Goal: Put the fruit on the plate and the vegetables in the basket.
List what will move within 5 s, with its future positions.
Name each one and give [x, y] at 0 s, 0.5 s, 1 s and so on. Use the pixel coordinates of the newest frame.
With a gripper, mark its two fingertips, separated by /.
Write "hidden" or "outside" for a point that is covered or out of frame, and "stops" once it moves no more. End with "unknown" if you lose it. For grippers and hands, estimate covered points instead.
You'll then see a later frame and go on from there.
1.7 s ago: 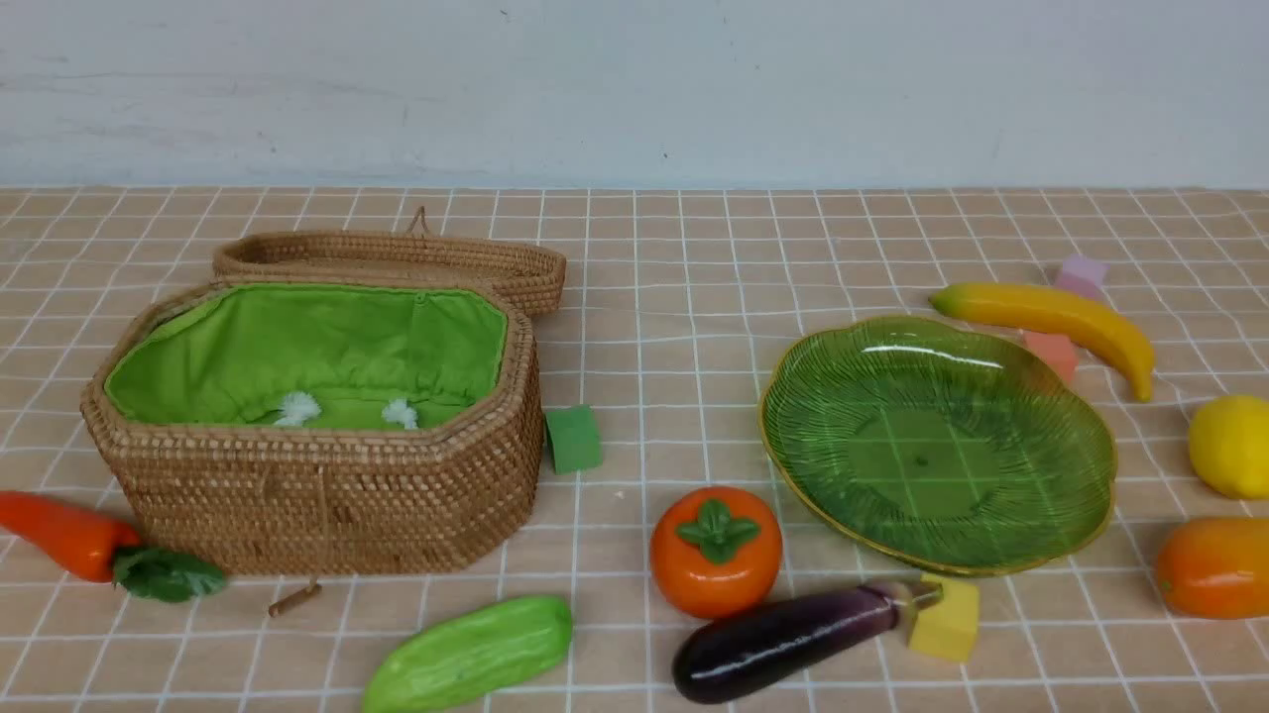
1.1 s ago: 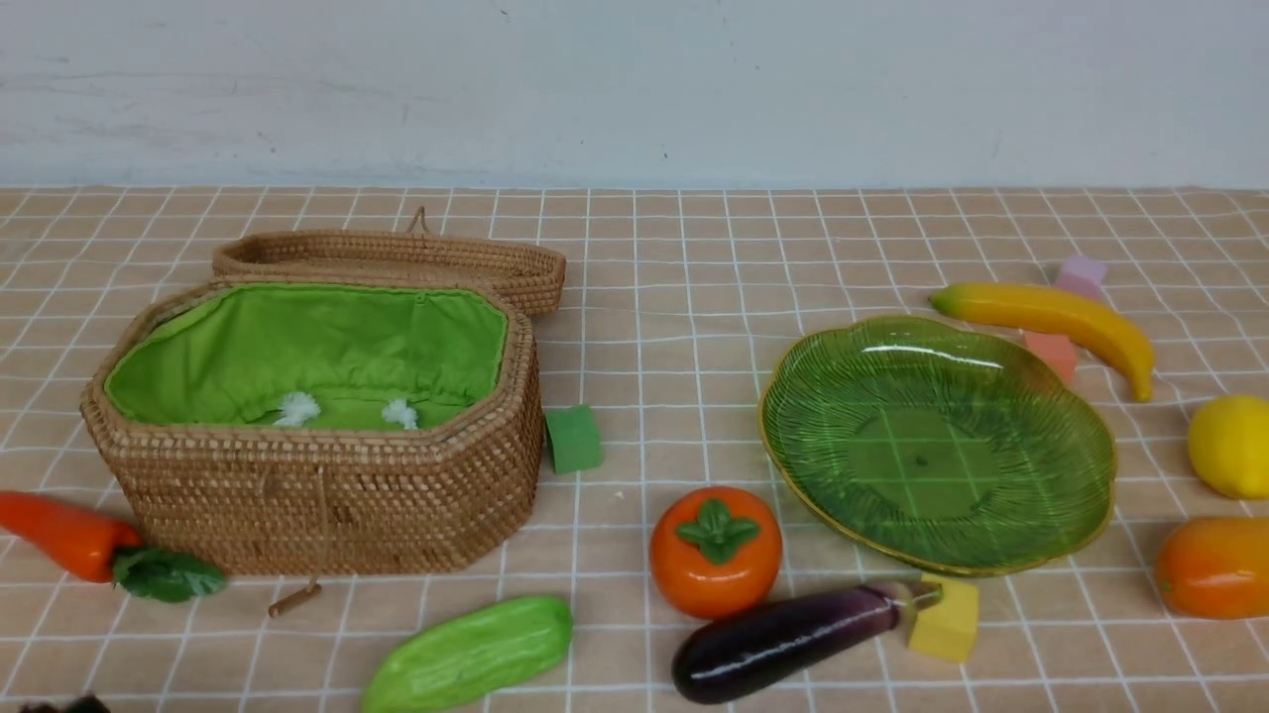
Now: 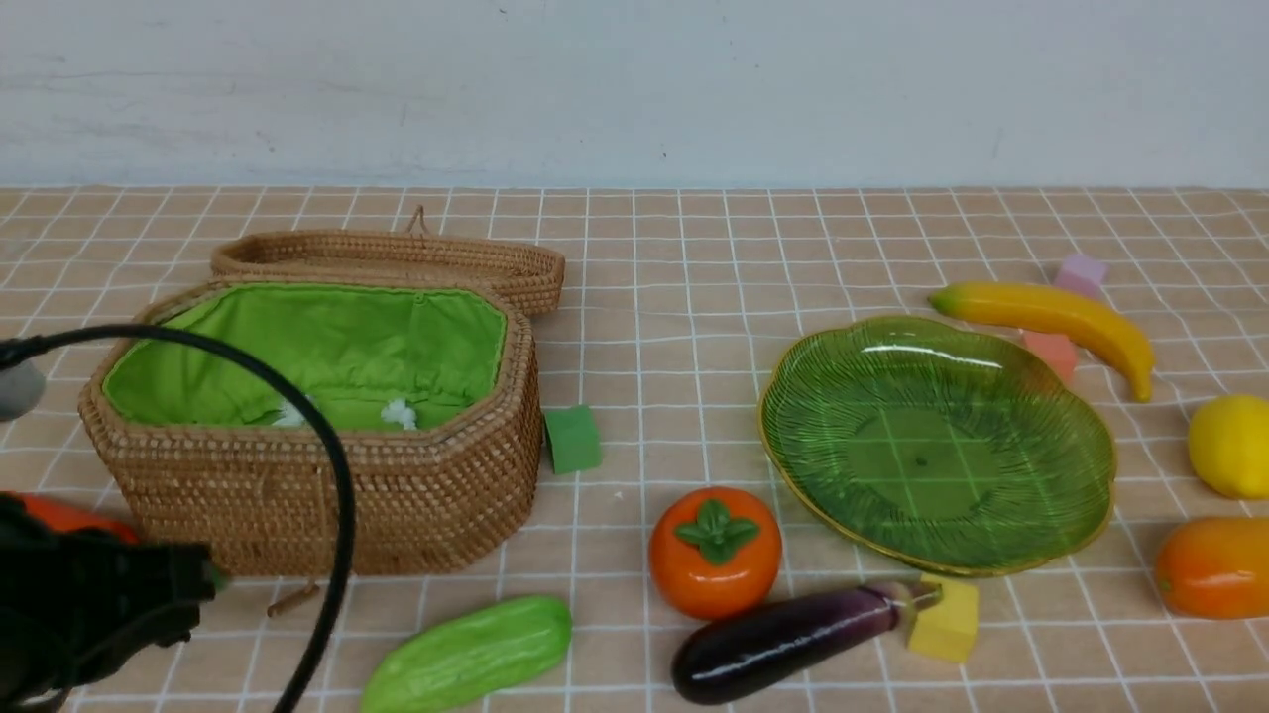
orange carrot with green leaves: [99, 547] [99, 547] [99, 547] [99, 546] [101, 543] [103, 541] [101, 540] [97, 539] [96, 540] [71, 560] [22, 556]
robot's left gripper: [183, 612]/[183, 612] [67, 458]/[67, 458] [57, 464]/[58, 465] [19, 487]/[45, 575] [52, 488]/[64, 568] [39, 491]/[75, 562] outside outside/[40, 470] outside/[32, 495] outside/[62, 519] outside
robot's right gripper: outside outside outside outside outside outside [1267, 690]/outside [1252, 649]/[1255, 645] [1244, 645]/[1248, 641] [1244, 646]/[1247, 642] [1227, 646]/[1230, 642]

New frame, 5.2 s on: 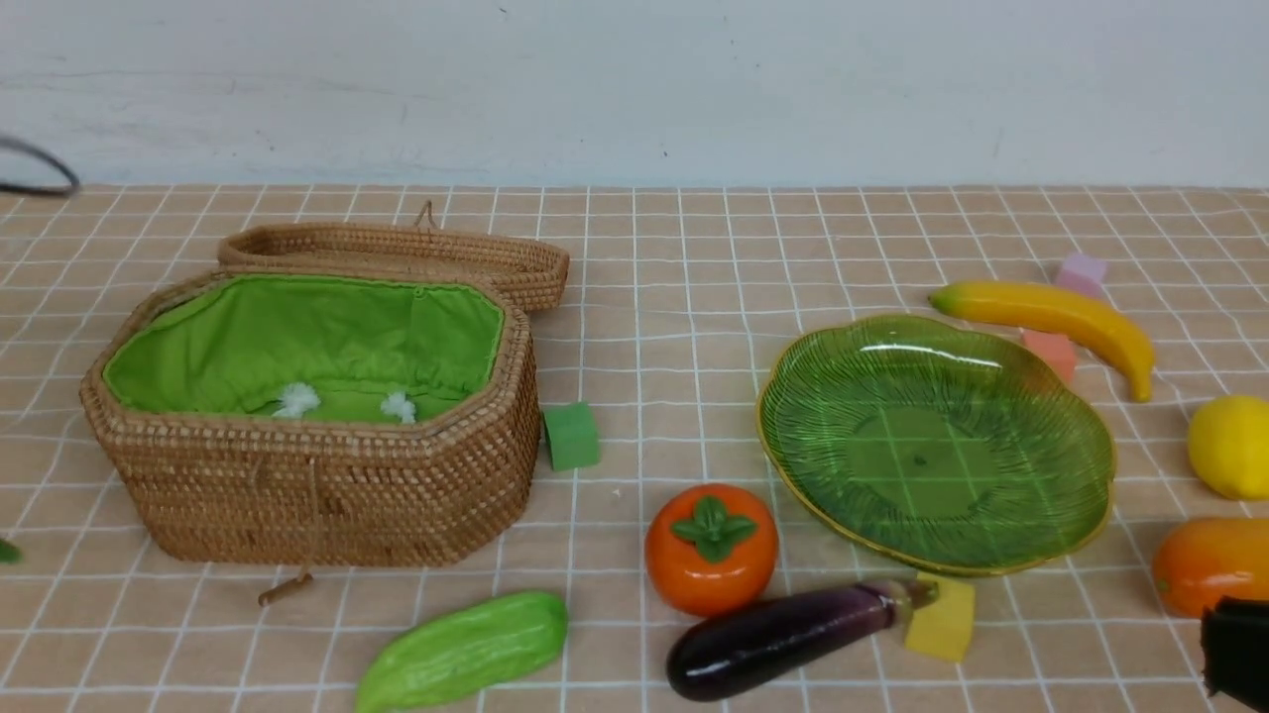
orange carrot with green leaves: [0, 545] [159, 486] [317, 427] [381, 404] stops
light green cucumber: [464, 650] [464, 650] [464, 650] [464, 650] [461, 653] [421, 575] [335, 370] hidden hidden hidden hidden
robot's left gripper: outside [341, 166]/[365, 203] [377, 251]/[397, 339] [388, 473]/[389, 475] [504, 597]/[535, 674] [492, 628]/[519, 696] [396, 308]/[423, 391] [316, 274]/[358, 378] [409, 309]/[413, 310] [241, 575]/[241, 575] [194, 602]/[194, 602]
robot's right gripper: [1210, 645]/[1213, 640] outside outside outside outside outside outside outside [1143, 620]/[1151, 613] [827, 564]/[836, 558] [658, 603]/[731, 537]

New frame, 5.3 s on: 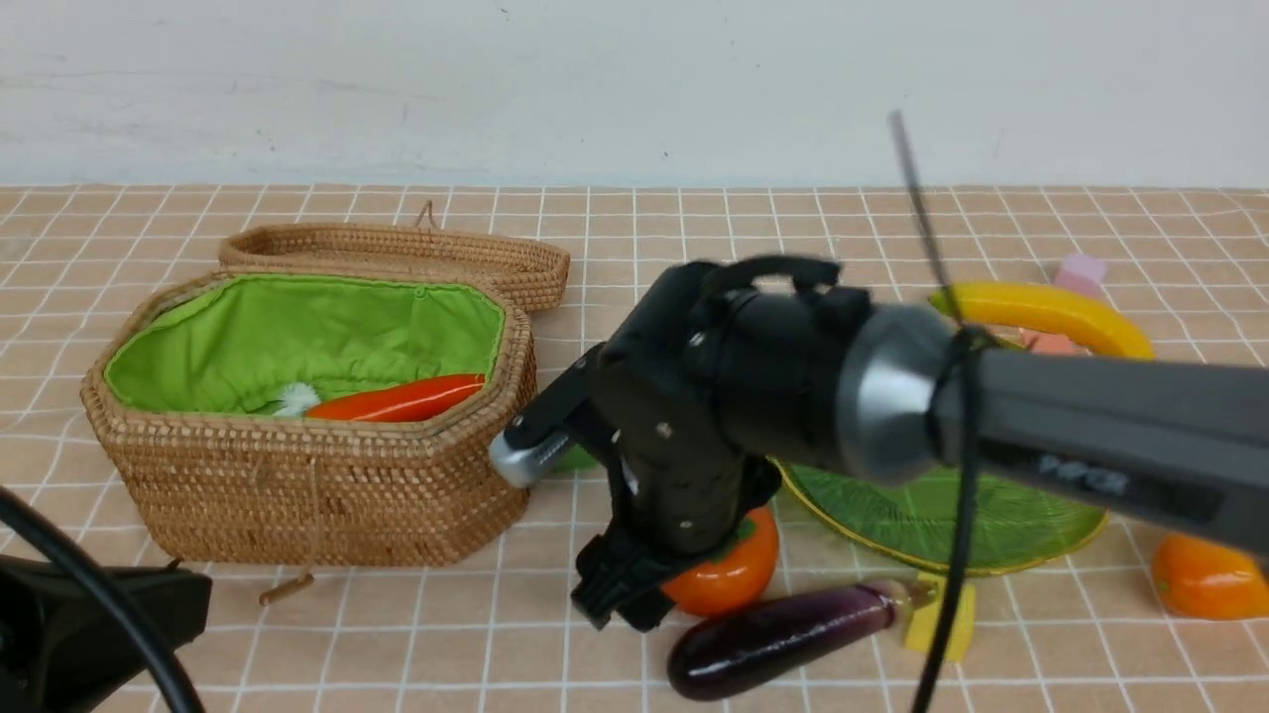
orange persimmon: [712, 549] [719, 525] [810, 464] [958, 378] [914, 448] [913, 460] [909, 469] [893, 468] stops
purple eggplant: [789, 636] [789, 636] [789, 636] [789, 636] [789, 636] [789, 636] [762, 612] [580, 427] [332, 250] [262, 387] [214, 394]
robot's left gripper: [193, 601]/[193, 601] [190, 610]/[190, 610] [189, 611]/[189, 611] [209, 621]/[209, 621] [222, 639]/[222, 639] [229, 638]/[229, 638] [233, 630]/[234, 631] [210, 586]/[211, 587] [78, 392]/[79, 393] [86, 407]/[88, 409] [137, 516]/[140, 520]
robot's right gripper: [642, 611]/[714, 529] [665, 590]/[716, 509] [652, 578]/[699, 507] [874, 378]/[949, 347] [878, 414]/[965, 371] [796, 659]/[786, 568] [795, 687]/[776, 617] [587, 476]/[608, 414] [313, 276]/[349, 230] [446, 183]/[497, 122] [1115, 212]/[1123, 210]

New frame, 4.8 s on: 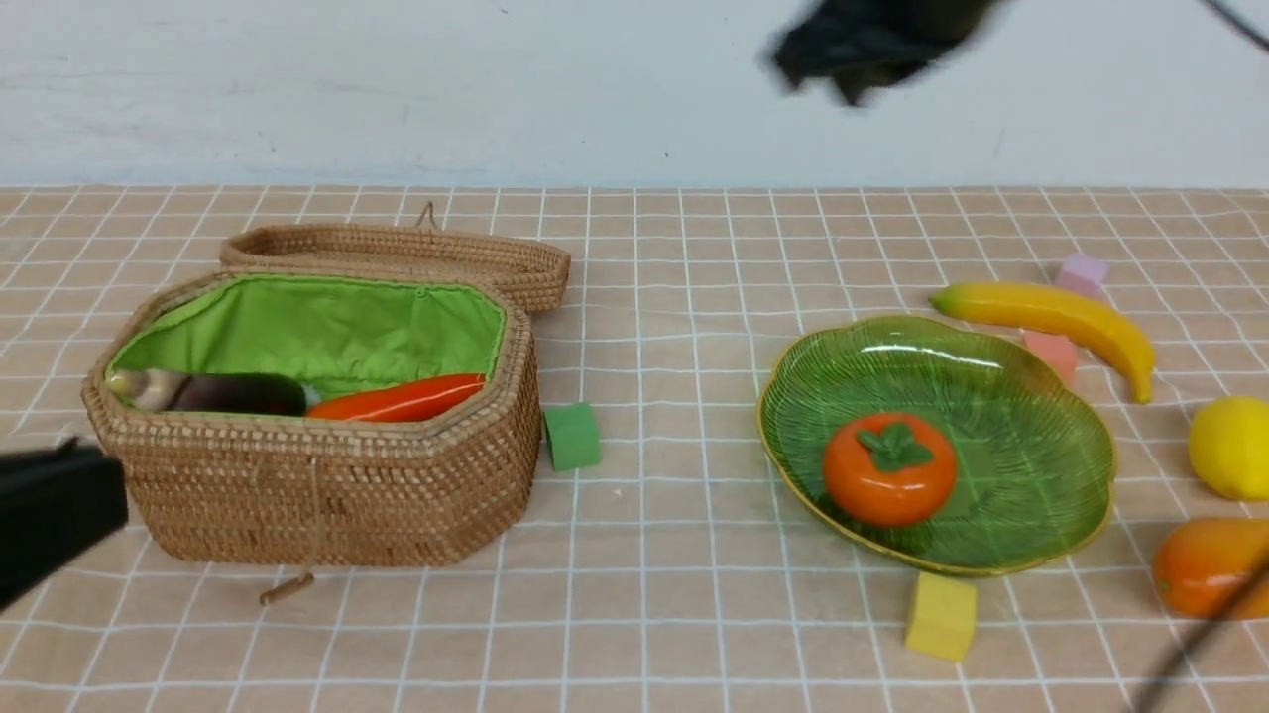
orange mango: [1227, 566] [1219, 568] [1211, 569] [1204, 570] [1095, 502] [986, 434] [976, 421] stops
yellow lemon: [1239, 446] [1239, 446] [1239, 446] [1239, 446] [1239, 446] [1239, 446] [1237, 442] [1238, 434] [1212, 417] [1056, 391] [1020, 453]
robot's left gripper: [110, 480]/[113, 482] [177, 574]/[179, 579] [181, 611]/[184, 616] [181, 611]/[184, 616] [181, 616]/[185, 624] [181, 618]/[187, 627] [181, 616]/[187, 627] [181, 618]/[187, 629] [191, 617]/[196, 628] [189, 599]/[196, 612] [189, 607]/[197, 621]
robot's right gripper: [850, 81]/[850, 81] [1216, 524]/[1267, 476] [1264, 620]/[1263, 523] [1233, 648]/[1228, 567] [1049, 484]/[1123, 450] [966, 430]/[1060, 428] [1261, 412]/outside [1205, 421]/outside [1192, 426]/outside [1004, 333]/[1090, 341] [967, 443]/[1056, 447]

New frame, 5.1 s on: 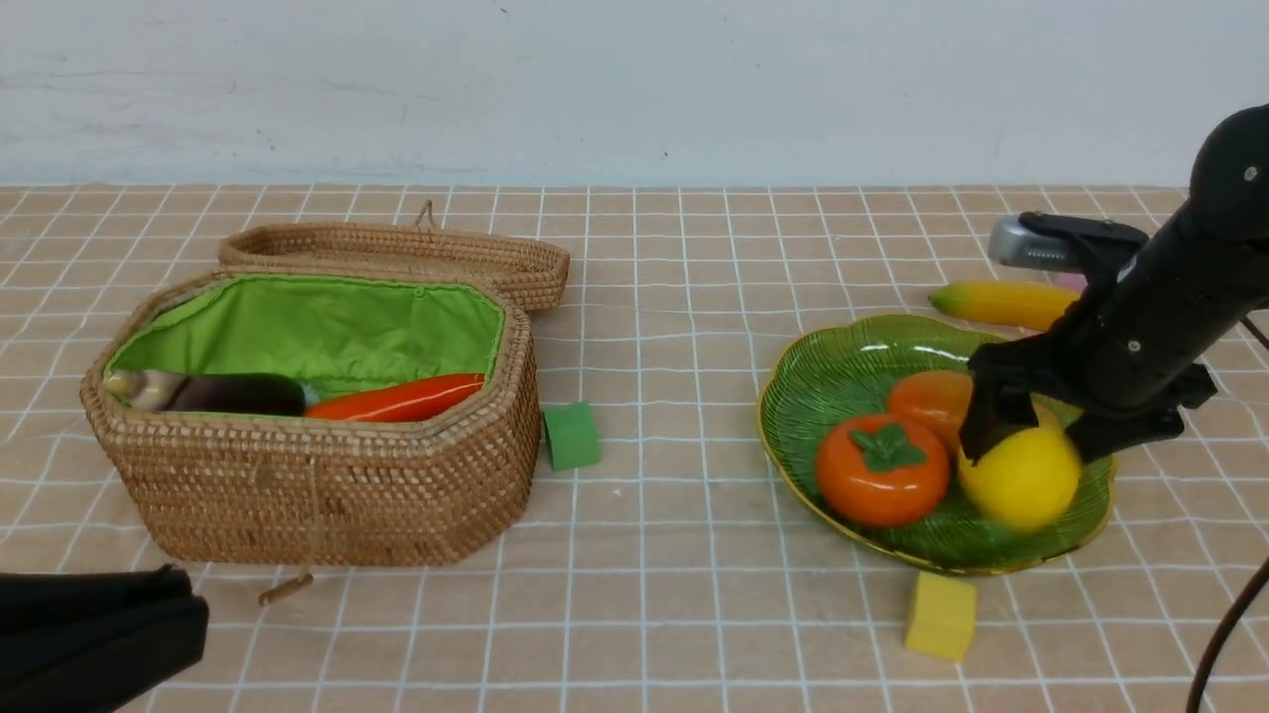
yellow lemon: [1019, 469] [1015, 486] [1011, 503] stops
yellow banana: [1057, 323] [1057, 323] [1057, 323] [1051, 311] [980, 279] [926, 370] [915, 376] [905, 382] [894, 388] stops
robot's left gripper: [189, 607]/[197, 622] [189, 605]/[197, 620] [188, 604]/[198, 622] [188, 603]/[199, 623] [187, 601]/[198, 621] [186, 595]/[198, 617] [114, 519]/[114, 519] outside outside stops
robot's right gripper: [963, 447]/[1059, 452] [1104, 329]/[1190, 327] [1084, 349]/[1148, 341] [1092, 355]/[1128, 350] [1039, 312]/[1059, 288] [983, 348]/[1005, 297] [1125, 259]/[1145, 249] outside outside outside outside

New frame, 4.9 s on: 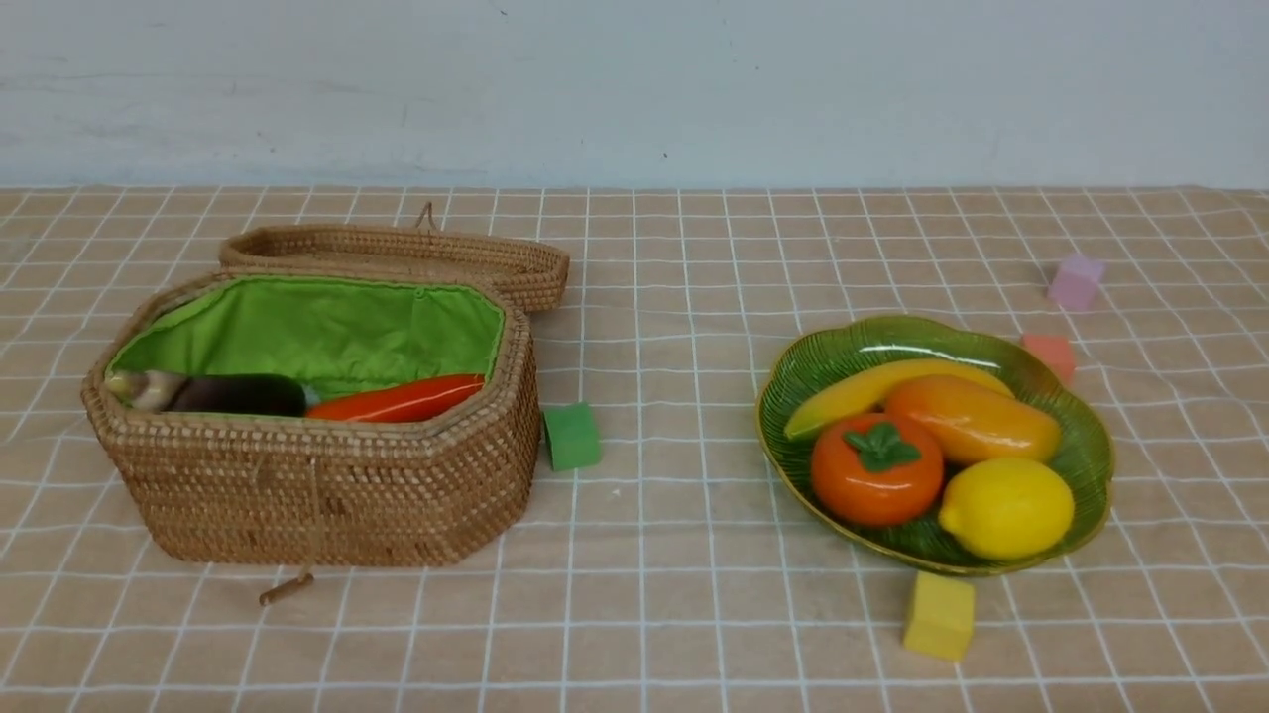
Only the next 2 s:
robot's left gripper: outside outside [130, 710]/[130, 710] outside outside

